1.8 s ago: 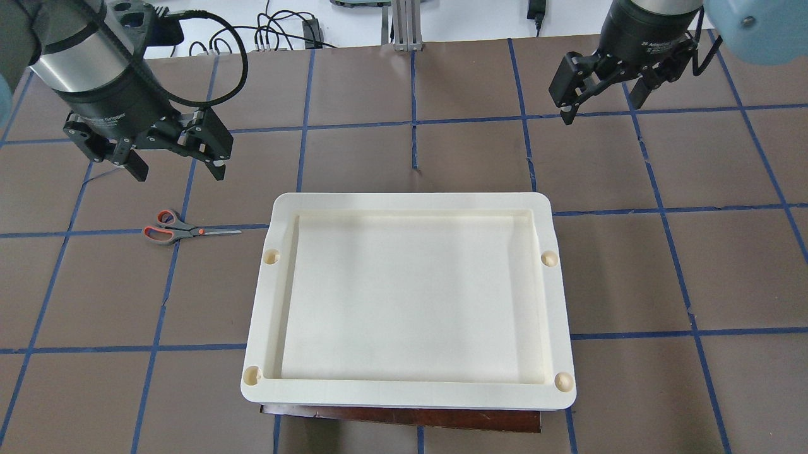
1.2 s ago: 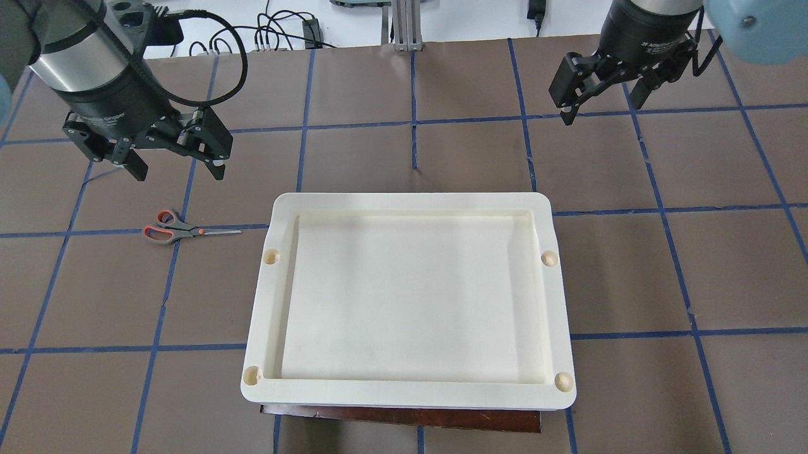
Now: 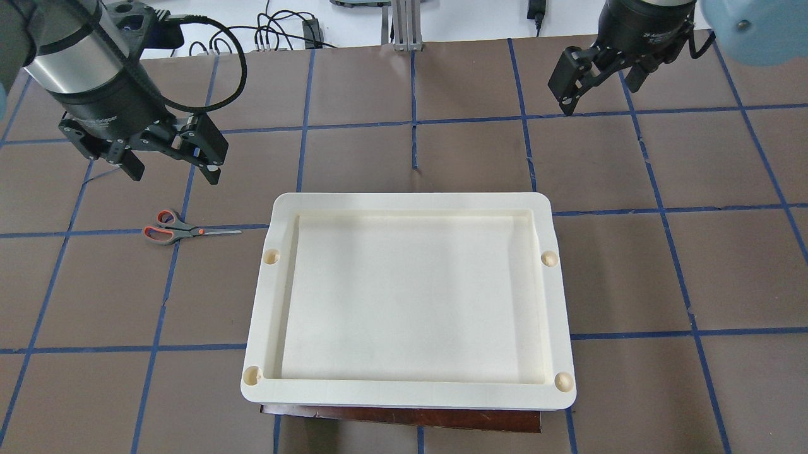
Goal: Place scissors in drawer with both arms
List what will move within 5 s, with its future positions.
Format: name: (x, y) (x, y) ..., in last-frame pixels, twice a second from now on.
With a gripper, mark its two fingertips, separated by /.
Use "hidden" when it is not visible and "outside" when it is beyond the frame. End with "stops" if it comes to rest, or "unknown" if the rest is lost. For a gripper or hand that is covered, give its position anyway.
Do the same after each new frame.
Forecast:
robot's left gripper: (146, 175)/(215, 178) (137, 172)/(196, 189) (129, 174)/(169, 203) (139, 184)/(157, 220) (165, 189)/(168, 229) (176, 202)/(173, 241) (181, 207)/(176, 245) (187, 210)/(179, 247) (189, 213)/(180, 248) (191, 218)/(185, 248) (191, 225)/(188, 241)
robot's right gripper: (565, 109)/(626, 88) (526, 90)/(578, 61) (492, 107)/(529, 72) (457, 158)/(483, 124) (445, 189)/(464, 158) (442, 205)/(460, 176) (438, 204)/(455, 175) (438, 205)/(450, 174) (436, 211)/(448, 179) (436, 218)/(446, 186) (436, 220)/(445, 189)

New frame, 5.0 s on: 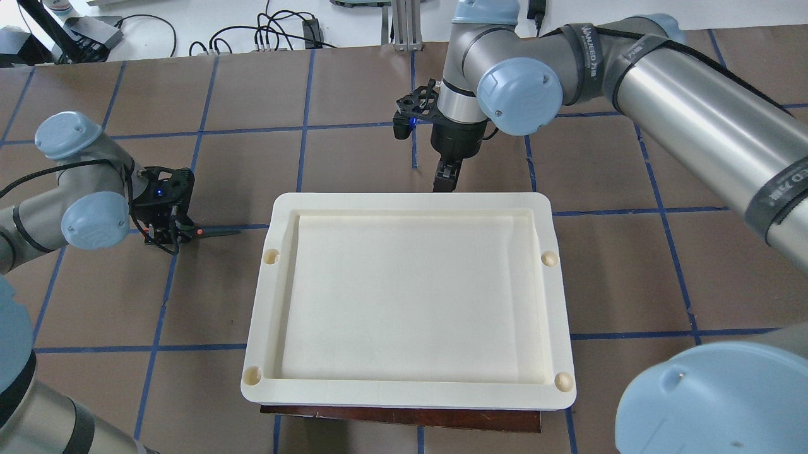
grey and orange scissors: (187, 231) (185, 226) (179, 216) (173, 206) (171, 199) (168, 191) (184, 177) (198, 165) (210, 160) (218, 159) (224, 158)
wooden drawer with white handle: hidden hidden hidden hidden hidden hidden hidden hidden (414, 242) (414, 233) (414, 225)
robot's left gripper: (191, 225)/(188, 241) (187, 220)/(184, 234) (181, 212)/(179, 226) (176, 202)/(174, 216) (174, 195)/(173, 210) (170, 186)/(169, 201) (175, 177)/(175, 192) (201, 158)/(200, 174) (215, 155)/(214, 171) (220, 154)/(219, 170) (227, 153)/(226, 170)
robot's right gripper: (436, 220)/(446, 189) (435, 221)/(445, 189) (436, 223)/(446, 192) (436, 226)/(446, 195) (436, 226)/(445, 195) (435, 225)/(445, 194) (434, 220)/(444, 189) (433, 210)/(442, 178) (430, 199)/(440, 167) (431, 191)/(441, 160) (431, 184)/(441, 153)

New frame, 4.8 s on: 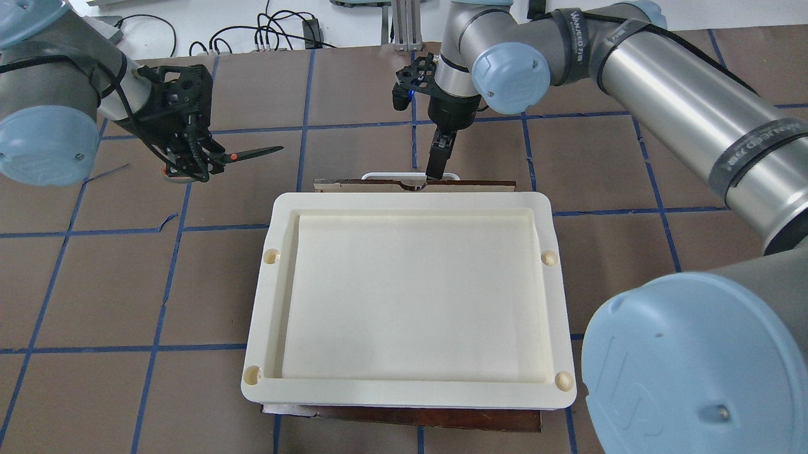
grey and orange scissors: (220, 159) (232, 156) (237, 156) (237, 156) (237, 156) (237, 156) (237, 156) (237, 156) (257, 152) (281, 147) (320, 143)
wooden drawer with white handle: (414, 228) (414, 218) (414, 208) (415, 201) (416, 195) (417, 189) stops
robot's left gripper: (222, 154)/(222, 171) (235, 152)/(235, 168) (239, 151)/(239, 168) (240, 151)/(239, 168) (241, 152)/(240, 169) (240, 152)/(240, 168) (241, 151)/(240, 168) (240, 151)/(240, 168) (238, 147)/(238, 164) (254, 137)/(254, 154) (320, 136)/(322, 154)
robot's right gripper: (431, 186)/(441, 156) (429, 178)/(439, 148) (428, 168)/(439, 138) (431, 160)/(441, 131) (430, 153)/(441, 125) (431, 149)/(442, 121) (431, 143)/(442, 115) (432, 139)/(443, 110) (436, 128)/(448, 99) (475, 100)/(491, 69) (561, 106)/(592, 75)

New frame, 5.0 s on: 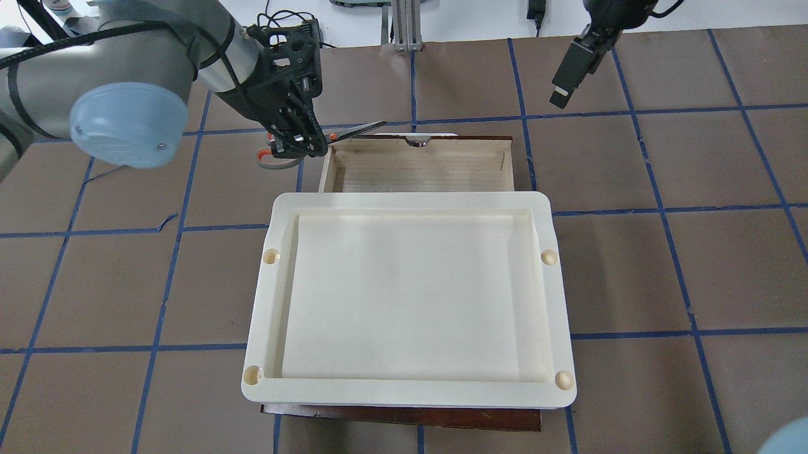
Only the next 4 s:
grey and orange scissors: (317, 143) (367, 152) (409, 178) (416, 195) stops
robot's left gripper: (316, 136)/(318, 154) (384, 150)/(386, 167) (408, 173)/(410, 188) (408, 167)/(412, 201) (373, 145)/(381, 192) (276, 128)/(294, 173) (209, 125)/(246, 164) (161, 123)/(223, 140) (169, 127)/(234, 126)
robot's right gripper: (556, 105)/(586, 74) (594, 113)/(646, 90) (585, 126)/(647, 116) (584, 126)/(647, 118) (584, 127)/(647, 119) (584, 128)/(647, 120) (585, 127)/(647, 119) (569, 99)/(629, 90) (538, 84)/(594, 73)

